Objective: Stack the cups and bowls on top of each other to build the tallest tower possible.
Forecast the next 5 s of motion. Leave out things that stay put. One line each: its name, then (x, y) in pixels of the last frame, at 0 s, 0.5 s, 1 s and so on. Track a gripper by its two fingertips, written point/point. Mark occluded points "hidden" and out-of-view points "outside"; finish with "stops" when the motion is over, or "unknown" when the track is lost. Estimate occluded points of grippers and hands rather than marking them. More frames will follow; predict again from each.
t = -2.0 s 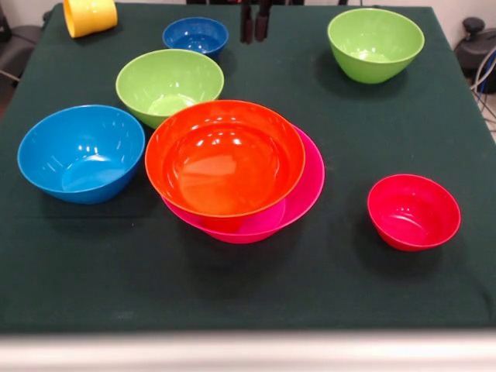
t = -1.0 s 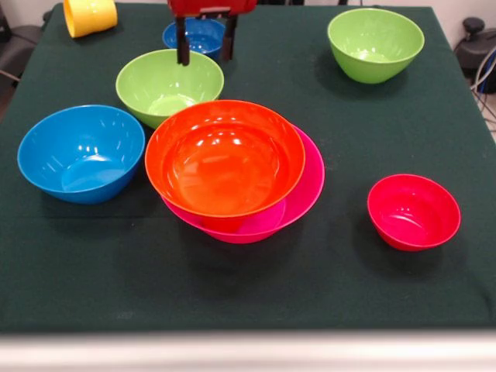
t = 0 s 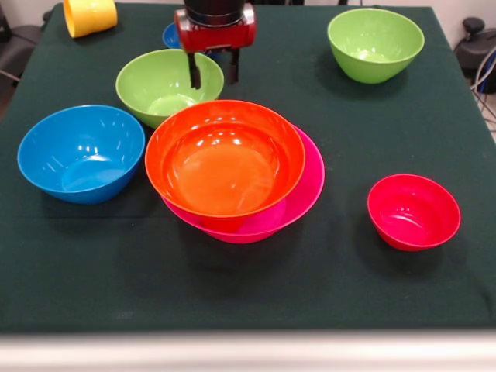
green bowl: (170, 90) (174, 88) (180, 82) (181, 79) (160, 87) (144, 93) (144, 82) (156, 51) (152, 49) (148, 42) (153, 34)
gripper: (234, 81)/(207, 85) (240, 80)/(214, 84) (237, 89)/(213, 92) (233, 91)/(211, 94) (215, 94)/(205, 95) (198, 99)/(195, 99) (196, 80)/(196, 80) (210, 45)/(210, 45) (213, 43)/(213, 43) (208, 43)/(208, 43) (217, 28)/(217, 28)

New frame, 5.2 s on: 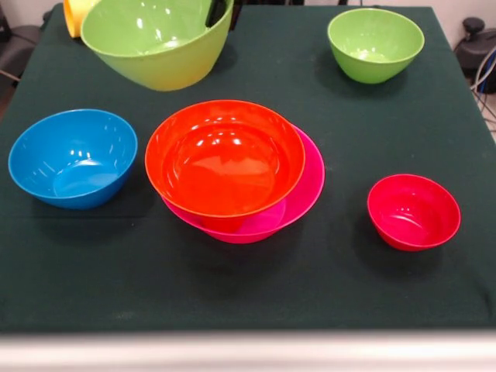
green bowl: (157, 32) (173, 57) (205, 90) (240, 115) (240, 121) (229, 120) (221, 132) (213, 130) (218, 122) (238, 115) (239, 115)
orange bowl: (225, 159) (225, 159) (225, 159) (228, 157) (227, 153) (219, 155) (213, 153) (208, 153) (214, 143) (238, 136) (234, 136)
red cup: (223, 202) (223, 202) (223, 202) (223, 202) (223, 200) (226, 201) (224, 199) (222, 198) (224, 195) (237, 191) (234, 191)
gripper: (225, 30)/(225, 30) (240, 54)/(240, 54) (267, 86)/(267, 86) (299, 109)/(299, 109) (300, 119)/(300, 119) (283, 116)/(283, 116) (288, 114)/(258, 113) (276, 111)/(245, 109) (279, 99)/(247, 97) (290, 69)/(257, 67) (297, 66)/(262, 63)

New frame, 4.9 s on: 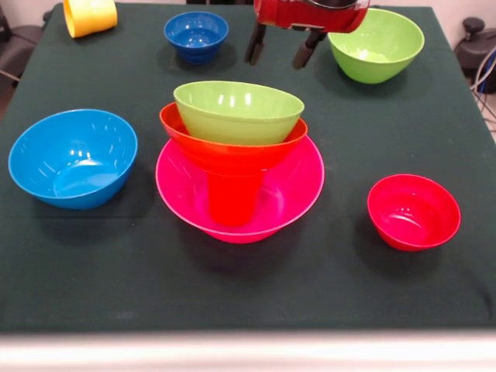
small red bowl: (413, 212) (413, 212) (413, 212) (413, 212) (413, 212) (413, 212) (413, 213) (411, 213) (411, 218) (416, 225) (416, 225)
gripper: (296, 66)/(261, 63) (301, 67)/(266, 64) (350, 69)/(313, 68) (415, 88)/(377, 88) (412, 139)/(376, 137) (381, 177)/(347, 174) (368, 187)/(335, 184) (367, 186)/(335, 183) (368, 186)/(336, 183) (378, 178)/(346, 176) (395, 171)/(360, 169)

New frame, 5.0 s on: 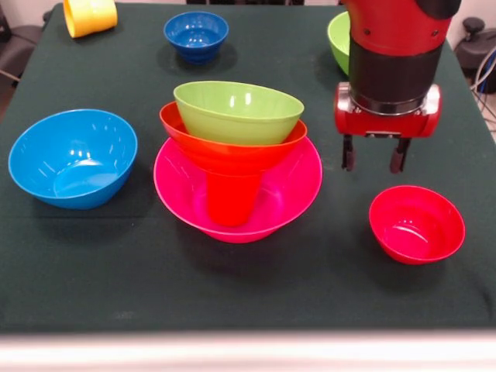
small red bowl: (416, 225) (416, 225) (416, 225) (415, 223) (411, 215) (407, 213) (416, 224) (430, 239) (439, 246) (444, 216) (449, 198)
gripper: (393, 172)/(358, 170) (407, 173)/(370, 171) (418, 185)/(380, 183) (411, 197)/(375, 195) (394, 200)/(362, 198) (388, 219)/(356, 216) (391, 244)/(375, 243) (393, 254)/(385, 253) (395, 254)/(390, 253) (403, 221)/(403, 221) (407, 194)/(407, 194)

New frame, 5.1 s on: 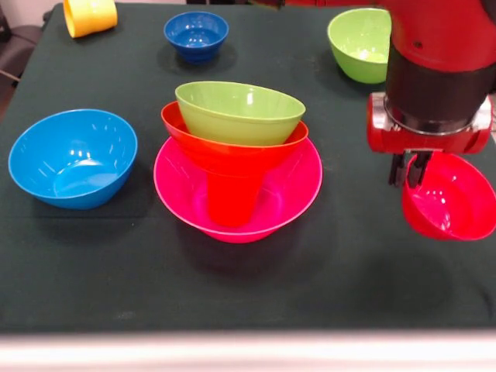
green bowl: (239, 115) (239, 115) (239, 115) (239, 115) (239, 115) (240, 115) (240, 115) (237, 116) (221, 119) (223, 124) (230, 129)
small red bowl: (450, 195) (440, 155) (401, 129) (370, 111) (350, 76) (334, 62) (286, 67) (243, 64) (212, 80) (221, 113) (233, 120)
orange bowl: (234, 136) (234, 136) (234, 136) (234, 136) (234, 136) (234, 136) (235, 136) (232, 137) (220, 141) (225, 147) (234, 151)
red cup: (233, 191) (233, 191) (233, 191) (233, 191) (233, 191) (233, 191) (233, 191) (232, 192) (226, 196) (235, 200) (243, 202)
gripper: (409, 187)/(409, 187) (400, 142)/(400, 142) (354, 118)/(354, 118) (310, 112)/(310, 112) (308, 65)/(308, 65) (295, 50)/(295, 50) (249, 55)/(249, 55) (200, 49)/(200, 49) (173, 77)/(173, 77) (180, 119)/(180, 119) (246, 121)/(211, 123)

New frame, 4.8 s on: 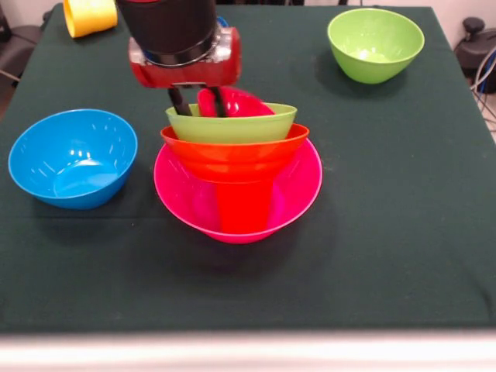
gripper: (207, 120)/(203, 120) (256, 122)/(222, 124) (268, 116)/(233, 119) (273, 66)/(239, 70) (258, 64)/(224, 67) (215, 81)/(182, 82) (173, 84)/(140, 85) (140, 90)/(104, 92) (151, 62)/(116, 65) outside outside

